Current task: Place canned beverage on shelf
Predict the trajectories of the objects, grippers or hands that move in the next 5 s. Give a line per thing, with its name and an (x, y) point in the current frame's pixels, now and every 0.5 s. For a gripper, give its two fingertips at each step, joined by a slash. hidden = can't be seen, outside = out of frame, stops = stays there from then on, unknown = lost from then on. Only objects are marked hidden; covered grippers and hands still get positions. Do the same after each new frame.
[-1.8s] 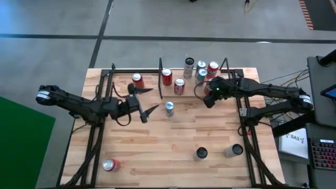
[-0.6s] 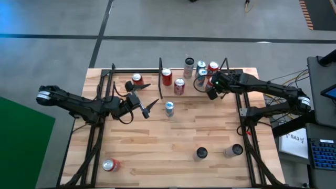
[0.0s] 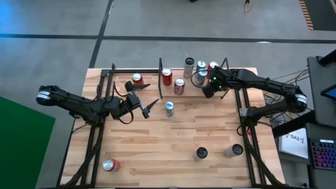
robot's right gripper: (211, 86)/(211, 86) (211, 87)/(211, 87) (215, 83)/(216, 83) (217, 82)/(217, 82) (221, 78)/(221, 78) (219, 74)/(220, 74) (216, 77)/(217, 77) (217, 77)/(217, 76) (218, 76)/(218, 76) (219, 81)/(219, 81) (220, 81)/(220, 81)

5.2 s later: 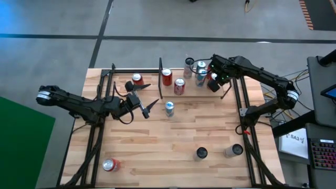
robot's right gripper: (219, 81)/(219, 81) (220, 83)/(220, 82) (218, 81)/(218, 81) (220, 82)/(220, 82) (219, 81)/(219, 81) (221, 80)/(221, 80) (220, 75)/(220, 75) stops

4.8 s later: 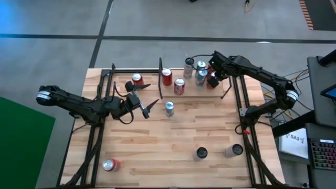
robot's left gripper: (151, 85)/(159, 98) (151, 85)/(159, 98) (151, 85)/(159, 98) (151, 85)/(159, 98) (151, 85)/(159, 98) (151, 85)/(159, 98) (151, 85)/(159, 99) (152, 86)/(159, 100) (152, 90)/(158, 106) (155, 92)/(160, 109) (146, 83)/(153, 98)
robot's right gripper: (219, 75)/(219, 75) (216, 80)/(216, 80) (219, 82)/(219, 82) (217, 81)/(217, 81) (217, 80)/(217, 80) (217, 79)/(217, 79) (217, 76)/(217, 76) (210, 85)/(210, 84) (203, 98)/(203, 98) (196, 110)/(196, 110) (196, 110)/(196, 110)

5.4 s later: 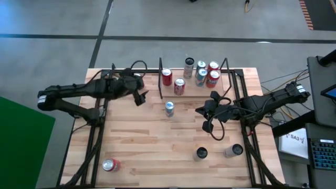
robot's left gripper: (142, 77)/(148, 90) (134, 69)/(142, 78) (134, 69)/(142, 78) (134, 71)/(142, 79) (134, 72)/(142, 80) (135, 75)/(142, 82) (135, 76)/(142, 82) (135, 76)/(141, 82) (135, 77)/(141, 83) (133, 76)/(139, 83) (131, 73)/(138, 80)

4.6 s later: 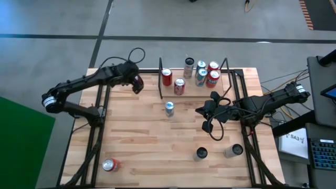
red soda can: (137, 81) (137, 79) (142, 75) (148, 74) (153, 72) (158, 73) (161, 76) (165, 79) (166, 80) stops
robot's left gripper: (133, 75)/(139, 83) (131, 72)/(138, 80) (136, 68)/(142, 77) (142, 66)/(148, 76) (149, 63)/(154, 74) (155, 65)/(159, 76) (160, 67)/(164, 78) (162, 70)/(166, 81) (163, 71)/(167, 82) stops

